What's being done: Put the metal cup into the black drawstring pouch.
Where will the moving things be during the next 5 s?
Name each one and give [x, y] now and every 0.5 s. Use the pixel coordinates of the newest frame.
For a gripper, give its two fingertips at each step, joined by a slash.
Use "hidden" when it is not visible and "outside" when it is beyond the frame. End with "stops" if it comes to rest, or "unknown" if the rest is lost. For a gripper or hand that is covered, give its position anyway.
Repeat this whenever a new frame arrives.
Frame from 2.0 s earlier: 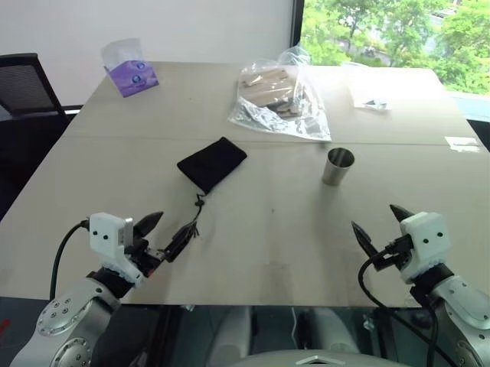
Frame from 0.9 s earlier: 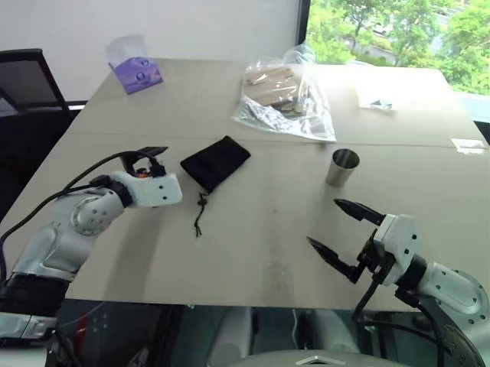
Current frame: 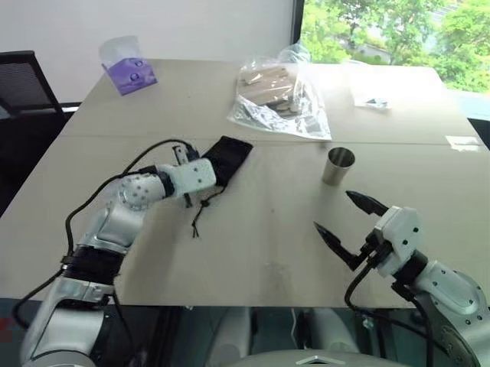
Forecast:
black drawstring pouch: [223, 162] [217, 177] [233, 178] [238, 177] [237, 174] [239, 171] [242, 166] [240, 163] [236, 159] [232, 156] [231, 150]
metal cup: [337, 166] [337, 166] [337, 166] [338, 164] [340, 160] [307, 186] [286, 187] [263, 193] [251, 180] [241, 169] [238, 159]
left gripper: [212, 164]/[215, 175] [234, 186]/[233, 190] [248, 186]/[247, 190] [253, 186]/[252, 190] [250, 182]/[249, 186] [253, 177]/[253, 181] [255, 171]/[255, 175] [256, 174]/[256, 178] [256, 175]/[256, 179] [256, 171]/[256, 175] [255, 163]/[256, 167]
right gripper: [313, 222]/[345, 191] [339, 184]/[372, 162] [338, 160]/[362, 144] [338, 158]/[349, 151] [344, 161]/[347, 153] [321, 185]/[323, 177] [291, 189]/[295, 181] [268, 196]/[272, 187] [258, 184]/[262, 177] [247, 174]/[251, 167] [242, 163]/[247, 158]

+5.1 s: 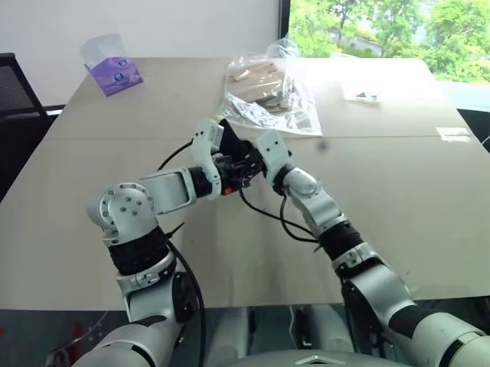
black drawstring pouch: [231, 148] [238, 152] [246, 154] [251, 159] [248, 164] [245, 169] [242, 171] [242, 171] [250, 168] [265, 166] [269, 171]
metal cup: [237, 158] [242, 160] [249, 160] [250, 164] [247, 170] [244, 175] [242, 178] [241, 178] [247, 174] hidden hidden
left gripper: [254, 161]/[256, 165] [251, 157]/[252, 161] [246, 154]/[246, 158] [241, 153]/[241, 157] [237, 155]/[238, 159] [234, 157]/[235, 161] [232, 158]/[233, 162] [231, 159]/[232, 163] [243, 152]/[247, 157] [281, 115]/[300, 129] [303, 115]/[309, 120]
right gripper: [242, 161]/[247, 156] [254, 170]/[264, 159] [267, 179]/[285, 162] [266, 183]/[286, 162] [271, 193]/[289, 171] [275, 203]/[293, 180] [261, 194]/[275, 175] [271, 171]/[273, 168] [309, 131]/[311, 127] [309, 89]/[312, 83] [297, 94]/[301, 87]

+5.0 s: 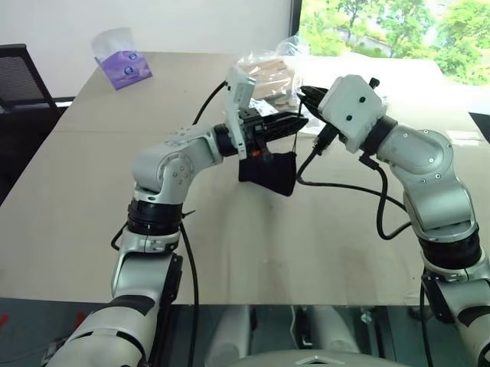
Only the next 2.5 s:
black drawstring pouch: [269, 171] [265, 167] [260, 162] [257, 157] stops
left gripper: [303, 115]/[309, 120] [282, 127]/[294, 134] [255, 141]/[275, 150] [208, 155]/[237, 164] [188, 176]/[217, 187] [170, 191]/[201, 205]
right gripper: [297, 94]/[301, 87] [316, 123]/[327, 113] [341, 160]/[360, 145] [361, 195]/[386, 177] [370, 214]/[397, 191] [379, 232]/[407, 205]

